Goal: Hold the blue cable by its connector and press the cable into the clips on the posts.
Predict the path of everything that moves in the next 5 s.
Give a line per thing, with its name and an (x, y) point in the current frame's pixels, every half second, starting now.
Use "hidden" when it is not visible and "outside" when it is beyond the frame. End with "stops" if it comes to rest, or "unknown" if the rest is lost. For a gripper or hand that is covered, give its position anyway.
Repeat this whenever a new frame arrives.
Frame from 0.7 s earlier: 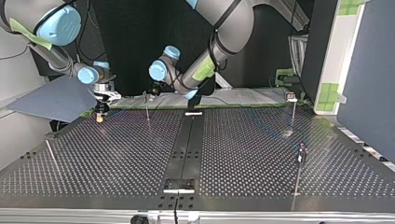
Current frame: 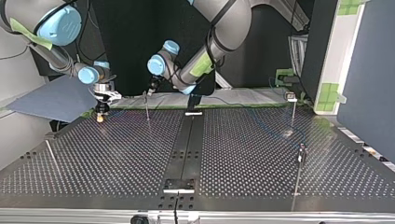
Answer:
robot's left gripper: (152, 92) (149, 91) (147, 90) (147, 90) (147, 91) (155, 105) (155, 107) (155, 102) (155, 96) (158, 88) (163, 80)

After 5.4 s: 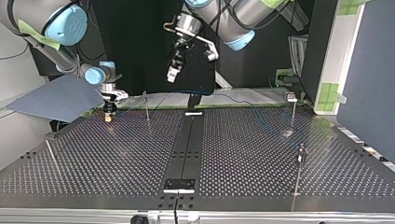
robot's left gripper: (171, 78) (179, 71) (189, 62) (199, 50) (210, 39) (221, 27) (219, 29) stops
robot's right gripper: (112, 118) (112, 118) (113, 118) (110, 118) (109, 119) (105, 120) (101, 126) stops

